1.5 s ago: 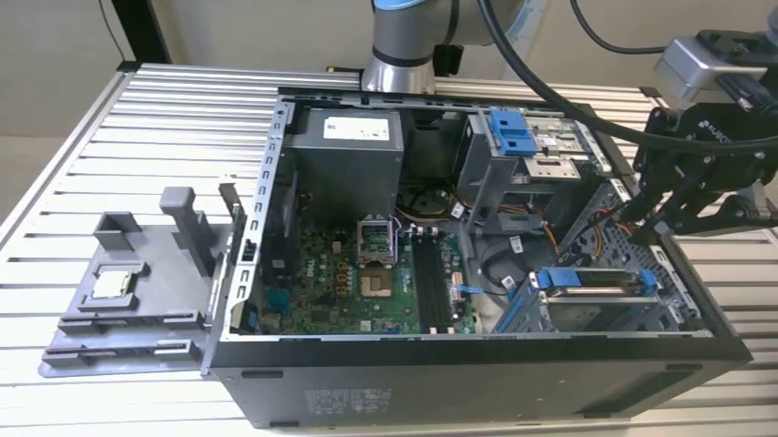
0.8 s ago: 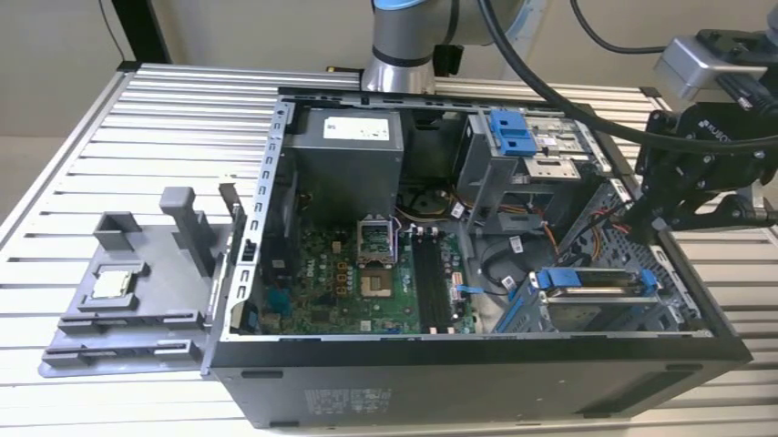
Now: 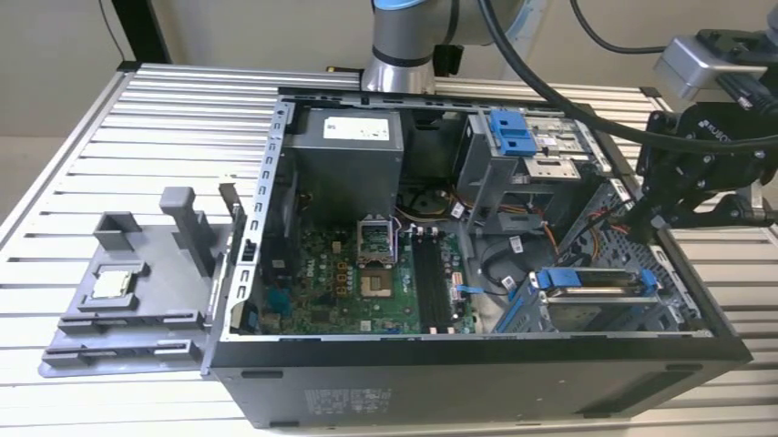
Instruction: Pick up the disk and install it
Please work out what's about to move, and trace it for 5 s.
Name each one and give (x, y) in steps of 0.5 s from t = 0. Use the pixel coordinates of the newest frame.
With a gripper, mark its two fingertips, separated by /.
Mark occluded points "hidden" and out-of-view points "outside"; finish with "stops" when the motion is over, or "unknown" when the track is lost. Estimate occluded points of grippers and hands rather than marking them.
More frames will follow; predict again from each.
gripper: (643, 227)/(643, 227) (643, 228)/(643, 228) (644, 229)/(644, 229) (644, 229)/(644, 229) (644, 229)/(644, 229) (645, 231)/(645, 231) (644, 233)/(644, 233) (643, 233)/(643, 233) (639, 232)/(639, 232) (635, 233)/(635, 233) (621, 191)/(666, 261)

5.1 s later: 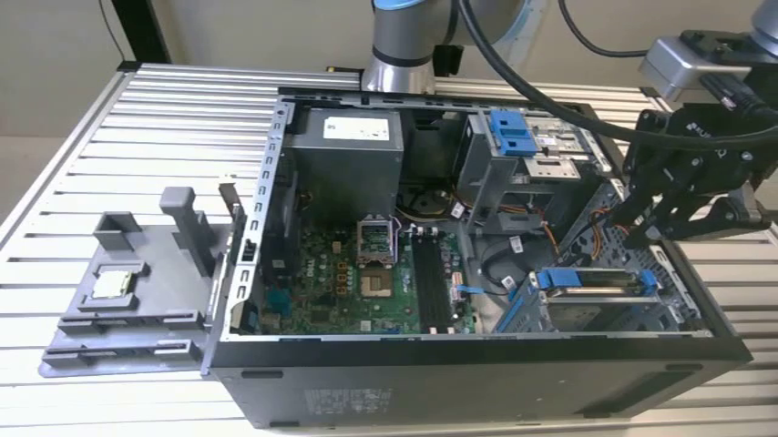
gripper: (621, 191)/(666, 261) (620, 187)/(665, 254) (624, 187)/(671, 254) (628, 189)/(676, 256) (629, 192)/(677, 259) (629, 193)/(677, 259) (643, 233)/(643, 233) stops

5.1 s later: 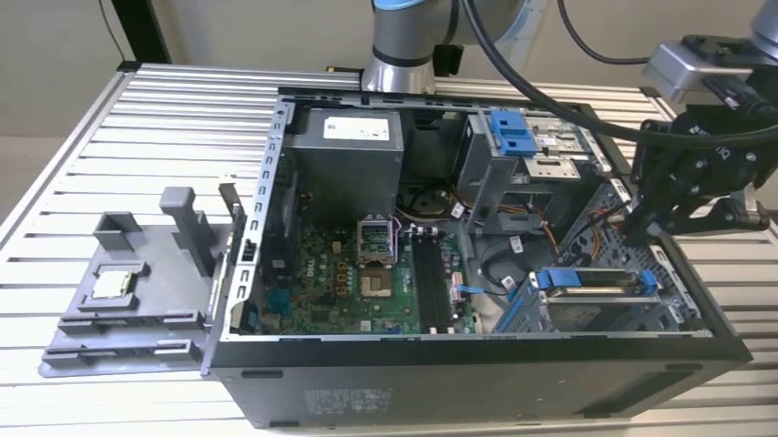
gripper: (640, 236)/(640, 236) (639, 238)/(639, 238) (639, 243)/(639, 243) (640, 247)/(640, 247) (639, 250)/(639, 250) stops

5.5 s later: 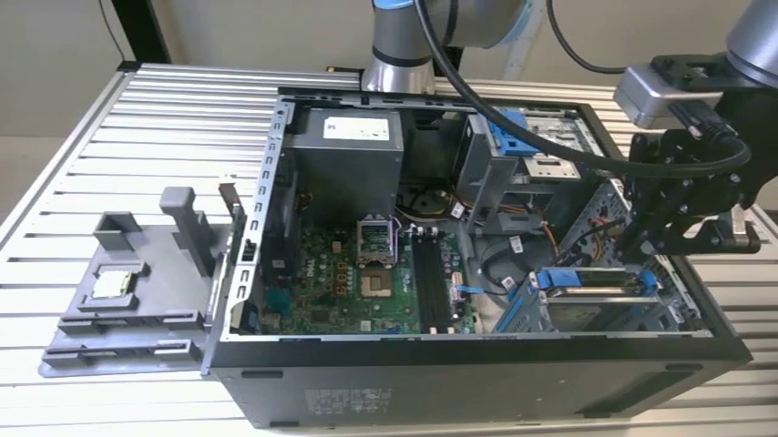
gripper: (636, 253)/(636, 253) (633, 256)/(633, 256) (633, 256)/(633, 256) (636, 257)/(636, 257) (631, 261)/(631, 261) (626, 264)/(626, 264) (624, 266)/(624, 266) (624, 267)/(624, 267) stops

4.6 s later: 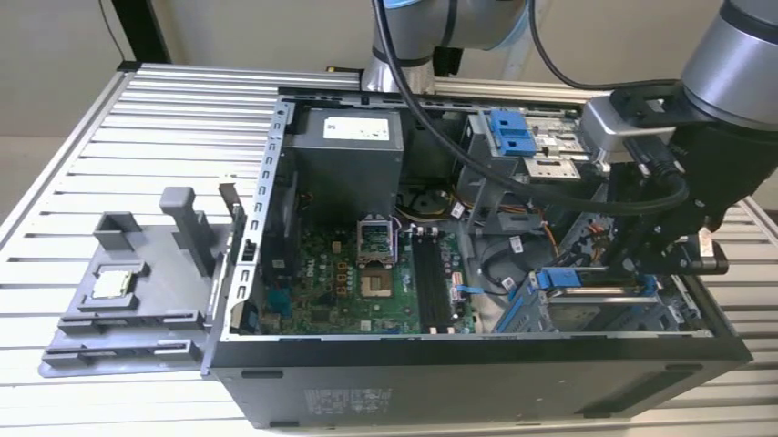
gripper: (621, 269)/(621, 269) (620, 271)/(620, 271) (617, 274)/(617, 274) (616, 275)/(616, 275) (604, 231)/(643, 305) (611, 221)/(653, 296) (614, 217)/(657, 293) (628, 261)/(628, 261) stops

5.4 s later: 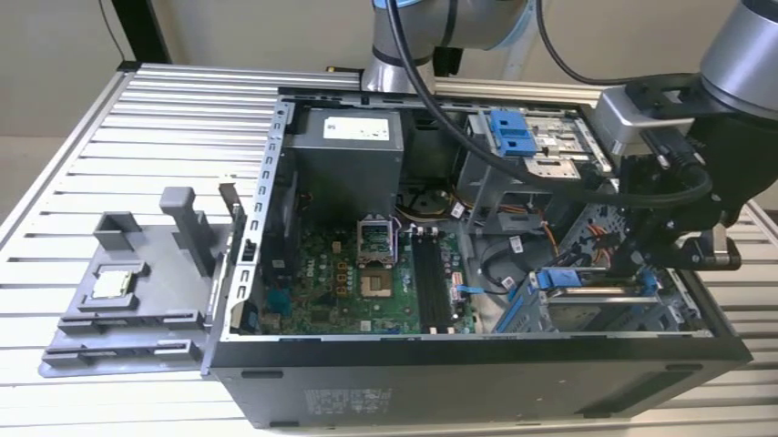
gripper: (631, 265)/(631, 265) (630, 266)/(630, 266) (629, 269)/(629, 269) (629, 267)/(629, 267) (636, 259)/(636, 259) (636, 259)/(636, 259) (638, 260)/(638, 260) stops

